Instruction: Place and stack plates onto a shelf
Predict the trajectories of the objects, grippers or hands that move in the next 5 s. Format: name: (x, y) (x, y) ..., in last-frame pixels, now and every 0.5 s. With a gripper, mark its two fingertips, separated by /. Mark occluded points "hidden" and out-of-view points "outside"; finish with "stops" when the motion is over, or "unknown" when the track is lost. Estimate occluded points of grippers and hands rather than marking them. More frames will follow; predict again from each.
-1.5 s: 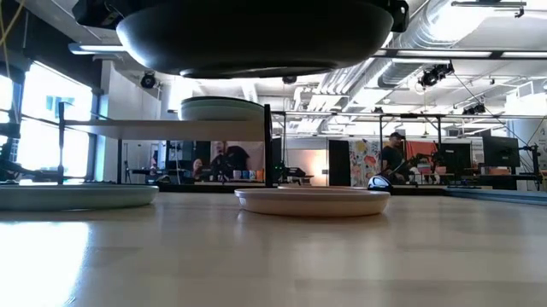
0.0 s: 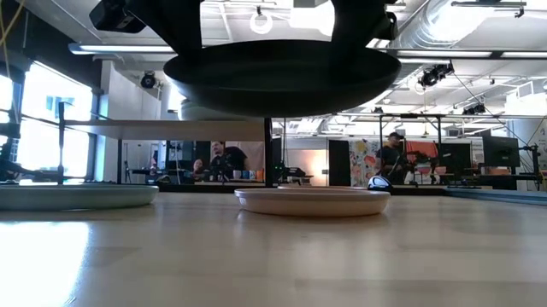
black plate: (282, 78) (286, 64) (290, 50) (287, 76) (282, 74) (276, 71) (269, 69) (254, 74) (244, 62) (232, 62) (230, 79)
robot's left gripper: (198, 66)/(200, 65) (202, 64)/(202, 64) (206, 62)/(206, 62) (203, 63)/(205, 62) (203, 68)/(215, 60) (212, 59)/(214, 58) (209, 62)/(209, 62) (197, 71)/(197, 71) (199, 59)/(199, 59) (195, 65)/(196, 65) (193, 82)/(193, 82)
robot's right gripper: (335, 67)/(335, 67) (337, 66)/(337, 66) (332, 58)/(336, 66) (333, 62)/(334, 63) (330, 60)/(330, 60) (322, 48)/(322, 48) (319, 40)/(325, 52) (316, 1)/(322, 20) (317, 17)/(321, 31) (313, 37)/(320, 47) (313, 46)/(321, 54)

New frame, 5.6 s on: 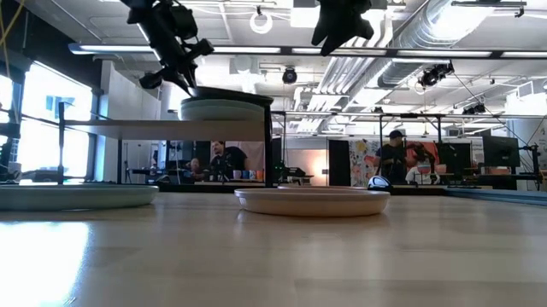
robot's left gripper: (196, 98)/(197, 97) (188, 101)/(189, 100) (186, 102)/(190, 100) (179, 102)/(186, 99) (175, 91)/(183, 88) (170, 95)/(178, 93) (171, 96)/(174, 95) (164, 72)/(164, 72) (147, 41)/(148, 41) (134, 32)/(134, 32) (134, 35)/(134, 35)
robot's right gripper: (313, 45)/(320, 54) (314, 45)/(320, 54) (314, 46)/(320, 54) (314, 46)/(320, 54) (314, 46)/(320, 54) (314, 46)/(320, 54) (314, 46)/(320, 54) (314, 46)/(320, 54) (323, 60)/(327, 68) (323, 104)/(322, 109) (355, 159)/(352, 161)

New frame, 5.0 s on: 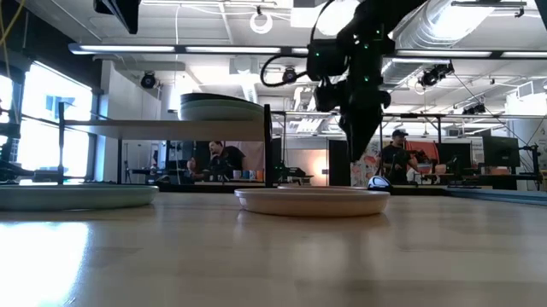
orange plate: (323, 192) (323, 192) (323, 192) (323, 192) (324, 192) (335, 189) (357, 175) (364, 171) (367, 155) (356, 110) (329, 57)
robot's left gripper: (134, 35)/(134, 35) (139, 40)/(139, 40) (139, 41)/(140, 41) (142, 43)/(142, 43) (143, 44)/(143, 44) (141, 46)/(141, 45) (124, 70)/(124, 70) (125, 71)/(127, 69) (142, 67)/(148, 63) (150, 63)/(159, 58) (154, 55)/(165, 50)
robot's right gripper: (355, 159)/(352, 161) (340, 171)/(335, 171) (350, 187)/(343, 186) (346, 196)/(340, 194) (347, 203)/(343, 201) (352, 196)/(352, 196) (353, 161)/(353, 161) (355, 155)/(355, 155) (374, 151)/(374, 151) (375, 87)/(375, 87) (378, 8)/(378, 8)

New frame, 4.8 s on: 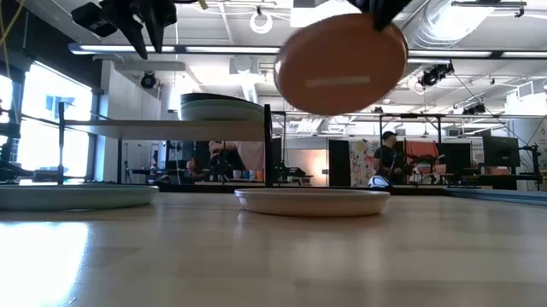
orange plate: (341, 64) (310, 45) (289, 44) (285, 46) (284, 40) (277, 40) (248, 39) (217, 30) (189, 39) (160, 47) (135, 57)
robot's left gripper: (146, 59)/(157, 55) (180, 44)/(191, 37) (196, 64)/(208, 57) (209, 70)/(221, 63) (217, 69)/(217, 68) (215, 70)/(215, 70) (192, 75)/(192, 75) (167, 51)/(167, 51) (147, 47)/(147, 47) (115, 51)/(115, 51) (90, 51)/(90, 51)
robot's right gripper: (376, 32)/(376, 32) (366, 2)/(366, 2) (338, 7)/(338, 7) (331, 17)/(331, 17) (325, 12)/(325, 12) (325, 10)/(322, 11) outside/(334, 5) outside (325, 8)/(320, 14) (322, 42)/(320, 45) (324, 50)/(321, 53)

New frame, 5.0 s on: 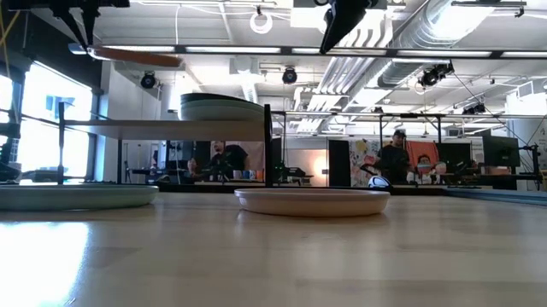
orange plate: (135, 57) (137, 85) (137, 104) (137, 109) (138, 113) stops
robot's left gripper: (90, 51)/(90, 51) (94, 71)/(94, 71) (95, 87)/(95, 87) (93, 90)/(94, 90) (99, 91)/(102, 92) (115, 93)/(118, 94) (140, 103)/(142, 103) (139, 119)/(142, 119) (126, 117)/(129, 117) (123, 116)/(126, 116) (127, 91)/(130, 91)
robot's right gripper: (324, 50)/(321, 53) (328, 55)/(325, 58) (335, 56)/(332, 60) (339, 57)/(335, 61) (343, 58)/(339, 63) (341, 56)/(337, 61) stops

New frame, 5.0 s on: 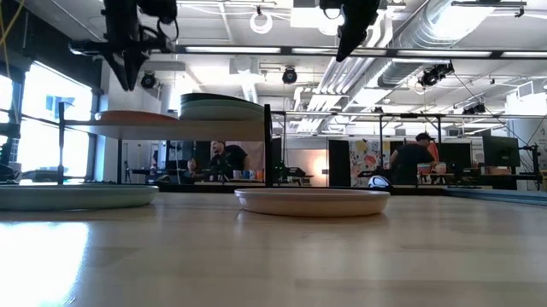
pale green plate: (67, 197) (67, 197) (67, 197) (67, 197) (67, 197) (67, 197) (67, 197) (67, 197) (67, 197) (62, 191) (57, 185)
robot's left gripper: (127, 91)/(130, 91) (133, 55)/(135, 54) (120, 32)/(121, 30) (99, 24)/(99, 21) (94, 32)/(93, 30) (103, 57)/(100, 54) (122, 109)/(119, 106) (81, 168)/(79, 168) (104, 173)/(104, 173) (78, 201)/(78, 201) (74, 207)/(74, 207)
robot's right gripper: (339, 55)/(338, 61) (332, 33)/(334, 44) outside/(313, 8) outside outside outside (314, 7)/(321, 23) outside/(320, 11) stops

